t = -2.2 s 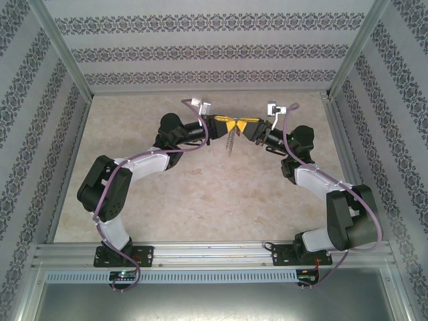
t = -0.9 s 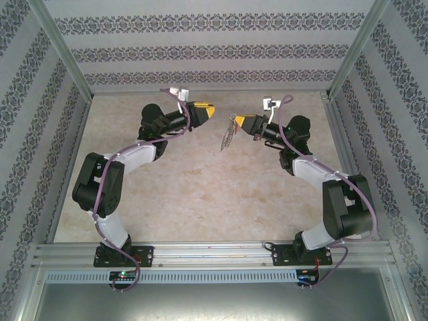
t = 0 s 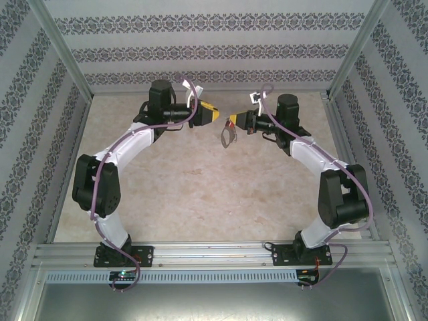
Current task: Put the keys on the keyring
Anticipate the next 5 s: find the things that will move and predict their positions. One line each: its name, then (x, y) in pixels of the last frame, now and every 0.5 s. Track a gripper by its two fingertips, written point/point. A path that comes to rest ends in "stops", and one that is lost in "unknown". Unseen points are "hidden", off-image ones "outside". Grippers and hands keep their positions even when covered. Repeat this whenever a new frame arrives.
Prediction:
keyring with oval metal plate: (228, 134) (221, 136) (216, 137) (218, 138) (222, 138) (223, 138) (224, 138) (225, 138) (227, 140) stops
robot's left gripper: (217, 111)/(219, 114) (218, 116)/(220, 119) (220, 117)/(221, 120) (222, 116)/(222, 119) (223, 118)/(223, 120) (224, 120)/(224, 120) (224, 122)/(224, 122) (227, 119)/(227, 119) (226, 124)/(226, 125) stops
robot's right gripper: (231, 117)/(231, 117) (229, 120)/(229, 120) (227, 120)/(227, 120) (226, 121)/(226, 121) (226, 121)/(226, 121) (226, 121)/(227, 120) (238, 126)/(242, 123) (235, 129)/(242, 126) (235, 120)/(240, 119) (233, 122)/(236, 122) (234, 122)/(234, 122)

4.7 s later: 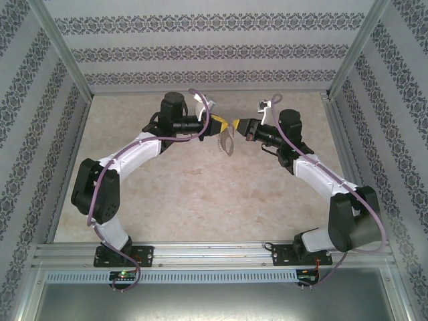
keyring with oval metal plate: (226, 140) (227, 141) (228, 141) (226, 139) (224, 138) (223, 138) (220, 136) (223, 133) (226, 132) (229, 130) (229, 129)
red-headed key: (232, 132) (232, 132) (231, 131) (230, 130) (229, 130) (229, 132) (225, 133) (230, 125) (231, 123) stops
robot's left gripper: (227, 124)/(227, 124) (226, 124)/(226, 124) (226, 124)/(226, 124) (227, 123)/(227, 123) (226, 120)/(226, 120) (226, 119)/(226, 119) (226, 118)/(226, 118) (227, 115)/(227, 115) (228, 113)/(228, 113) (230, 109)/(230, 109) (231, 109)/(231, 109)
robot's right gripper: (234, 122)/(234, 122) (232, 122)/(234, 122) (232, 123)/(232, 123) (232, 124)/(232, 124) (232, 124)/(232, 124) (229, 125)/(229, 125) (226, 126)/(226, 126) (233, 132)/(236, 133) (242, 125)/(245, 125) (245, 110)/(248, 108) (238, 107)/(239, 106)

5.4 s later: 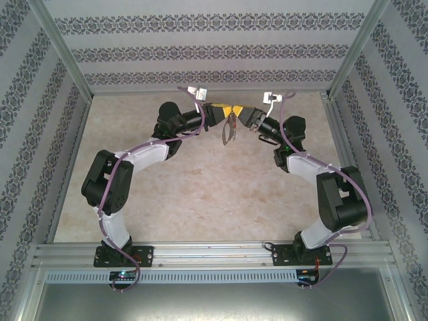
keyring with oval metal plate: (229, 128) (229, 128) (232, 126) (236, 128) (234, 136) (232, 137) (231, 138) (230, 139) (229, 139) (230, 137) (231, 134)
red-headed key: (234, 123) (233, 122) (234, 121) (236, 123) (236, 130) (234, 131) (233, 131) (233, 132) (234, 132) (236, 131) (237, 128)
robot's left gripper: (230, 108)/(230, 108) (230, 108)/(230, 108) (221, 102)/(223, 105) (216, 101)/(219, 105) (220, 110)/(222, 114) (229, 116)/(230, 119) (231, 120)/(232, 122) (232, 120)/(232, 122) (231, 121)/(231, 121) (232, 120)/(232, 120) (232, 116)/(232, 116)
robot's right gripper: (234, 107)/(235, 107) (233, 107)/(233, 107) (238, 108)/(238, 108) (238, 109)/(238, 109) (235, 118)/(235, 118) (233, 120)/(233, 120) (233, 120)/(233, 120) (233, 120)/(233, 120) (233, 120)/(233, 120) (235, 117)/(239, 114) (244, 123)/(250, 122)

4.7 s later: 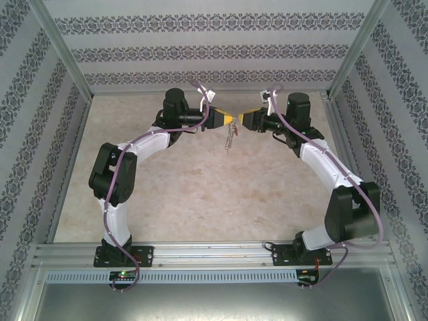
keyring with oval metal plate: (230, 136) (232, 132) (234, 129) (235, 127) (236, 124) (236, 124) (234, 126) (236, 125) (237, 124) (240, 124) (242, 119)
red-headed key: (236, 130) (238, 126) (239, 121) (240, 119) (241, 116) (241, 116) (242, 114) (242, 115) (242, 115) (243, 115) (244, 111)
robot's left gripper: (232, 118)/(232, 119) (232, 112)/(232, 112) (234, 106)/(234, 106) (234, 112)/(235, 112) (235, 105)/(235, 105) (236, 106)/(236, 106) (238, 107)/(238, 107) (238, 106)/(238, 106) (239, 105)/(239, 105) (238, 104)/(238, 104) (239, 102)/(239, 102)
robot's right gripper: (239, 116)/(244, 114) (240, 127)/(247, 126) (235, 128)/(243, 127) (237, 124)/(243, 123) (238, 123)/(243, 122) (238, 121)/(244, 120) (239, 120)/(239, 120) (229, 124)/(229, 124) (236, 129)/(241, 129) (250, 123)/(256, 123) (252, 115)/(258, 115)

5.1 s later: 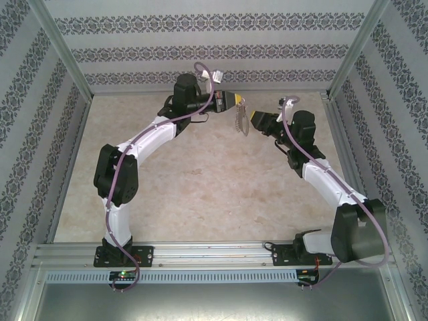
keyring with oval metal plate: (242, 118) (241, 116) (241, 116) (241, 117) (240, 119) (239, 118) (241, 124) (231, 131) (234, 136) stops
red-headed key: (244, 110) (245, 109) (246, 108) (246, 110) (245, 112) (245, 110) (244, 116) (235, 124) stops
robot's left gripper: (240, 99)/(240, 99) (243, 95)/(243, 95) (244, 95)/(244, 95) (245, 97)/(245, 97) (244, 96)/(244, 96) (243, 97)/(243, 97) (240, 104)/(240, 104) (234, 112)/(234, 112) stops
robot's right gripper: (252, 112)/(258, 113) (249, 104)/(254, 105) (252, 100)/(257, 100) (251, 100)/(256, 101) (247, 100)/(247, 100) (244, 103)/(249, 104) (257, 99)/(262, 99) (252, 101)/(257, 101) (242, 108)/(245, 109) (240, 115)/(243, 115) (239, 115)/(241, 115)

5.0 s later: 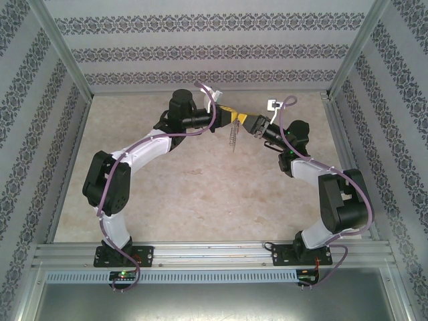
keyring with oval metal plate: (234, 134) (234, 135) (234, 136) (235, 135) (237, 133) (241, 127) (242, 106) (235, 98) (232, 106) (228, 114) (221, 121)
red-headed key: (237, 126) (238, 125) (238, 126) (239, 127) (240, 128) (243, 120) (242, 99) (237, 89) (233, 97) (230, 106) (225, 112)
robot's left gripper: (237, 114)/(237, 114) (237, 114)/(237, 114) (237, 114)/(237, 114) (237, 113)/(237, 113) (225, 94)/(237, 109) (197, 81)/(219, 89) (186, 74)/(210, 87) (194, 66)/(217, 82) (198, 68)/(214, 85) (211, 89)/(217, 99) (215, 96)/(217, 101)
robot's right gripper: (239, 115)/(241, 115) (239, 120)/(241, 120) (238, 119)/(239, 119) (239, 117)/(239, 117) (244, 117)/(244, 117) (245, 112)/(245, 112) (245, 85)/(245, 85) (238, 73)/(238, 73) (233, 86)/(233, 86) (232, 97)/(232, 97) (224, 103)/(224, 103)

